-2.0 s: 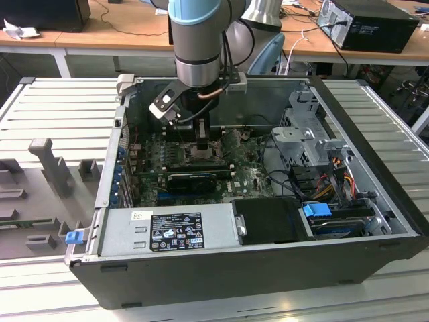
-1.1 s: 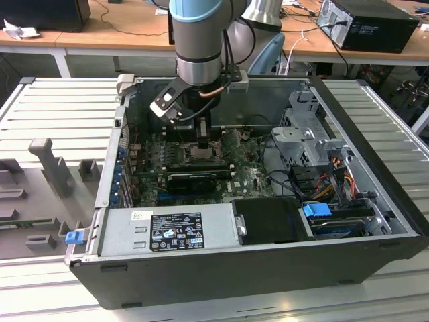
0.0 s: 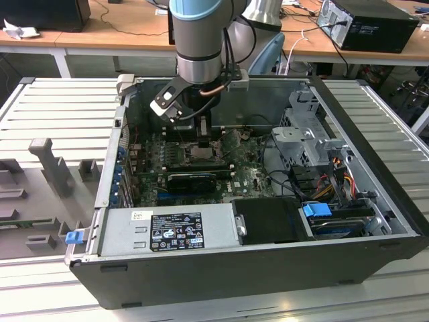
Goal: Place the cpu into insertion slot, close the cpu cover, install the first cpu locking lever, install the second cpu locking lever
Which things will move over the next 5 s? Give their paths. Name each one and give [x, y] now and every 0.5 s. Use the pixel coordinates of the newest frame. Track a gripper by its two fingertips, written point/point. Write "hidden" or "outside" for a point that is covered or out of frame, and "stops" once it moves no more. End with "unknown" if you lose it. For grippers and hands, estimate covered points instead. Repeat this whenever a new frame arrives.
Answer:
gripper: [204, 148]/[204, 148] [204, 146]/[204, 146] [206, 143]/[206, 143] [207, 141]/[207, 141] [209, 140]/[209, 140] [210, 138]/[210, 138] [215, 138]/[215, 137] [218, 137]/[218, 137] [221, 137]/[221, 137] [224, 137]/[224, 137] [226, 137]/[226, 137]

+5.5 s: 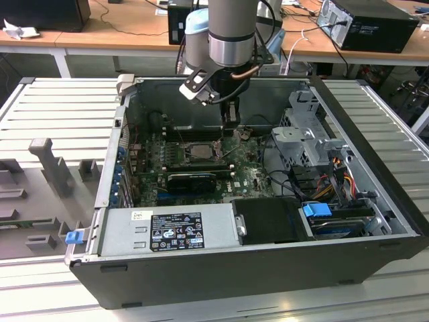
gripper: [228, 137]/[228, 137] [230, 137]/[230, 136] [231, 136]/[231, 136] [232, 136]/[232, 136] [234, 135]/[234, 135] [238, 135]/[238, 135] [244, 135]/[244, 135] [248, 136]/[248, 135] [248, 141]/[248, 141] stops

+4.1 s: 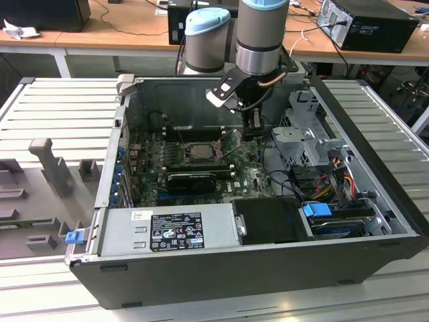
gripper: [248, 141]/[248, 141] [246, 141]/[246, 141] [245, 140]/[245, 140] [244, 140]/[244, 140] [244, 140]/[244, 140] [243, 140]/[243, 140] [242, 140]/[242, 140] [242, 140]/[242, 140] [241, 140]/[241, 140] stops

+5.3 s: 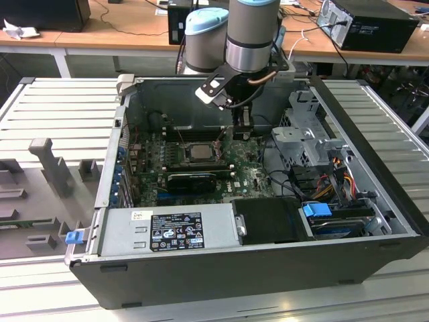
gripper: [237, 140]/[237, 140] [236, 140]/[236, 140] [236, 140]/[236, 140] [235, 140]/[235, 140] [234, 140]/[234, 140] [234, 140]/[234, 140] [233, 140]/[233, 140] [232, 140]/[232, 140] [231, 140]/[231, 140] stops

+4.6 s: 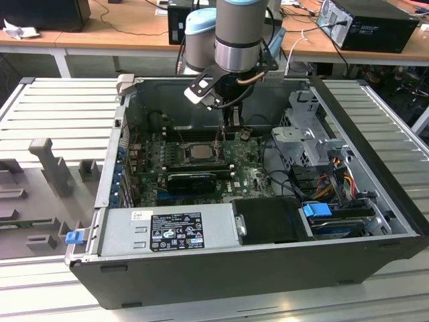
metal CPU socket cover: [219, 141] [219, 141] [218, 141] [217, 141] [209, 147] [202, 152] stops
gripper: [229, 140]/[229, 140] [228, 140]/[228, 140] [226, 140]/[226, 140] [225, 141]/[225, 140] [224, 141]/[224, 140] [222, 141]/[222, 141] [218, 145]/[218, 145] [208, 147]/[208, 147] [204, 147]/[204, 147] stops

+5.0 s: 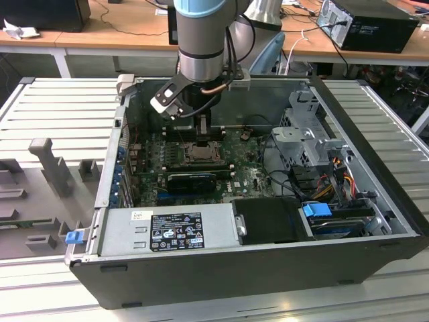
gripper: [202, 147]/[202, 147] [202, 145]/[202, 144] [202, 142]/[202, 142] [203, 141]/[202, 141] [203, 139]/[203, 139] [203, 138]/[203, 138] [203, 134]/[203, 134] [203, 130]/[203, 130] stops

